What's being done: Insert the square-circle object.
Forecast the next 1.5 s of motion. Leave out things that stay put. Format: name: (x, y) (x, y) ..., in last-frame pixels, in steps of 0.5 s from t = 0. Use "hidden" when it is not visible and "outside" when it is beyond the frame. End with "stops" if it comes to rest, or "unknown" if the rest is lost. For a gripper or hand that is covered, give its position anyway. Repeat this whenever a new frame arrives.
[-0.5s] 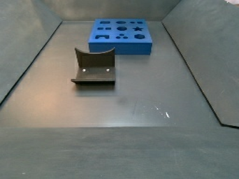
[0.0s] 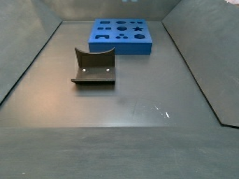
light blue square-circle peg: (130, 1) (139, 4) (139, 9) (137, 10)

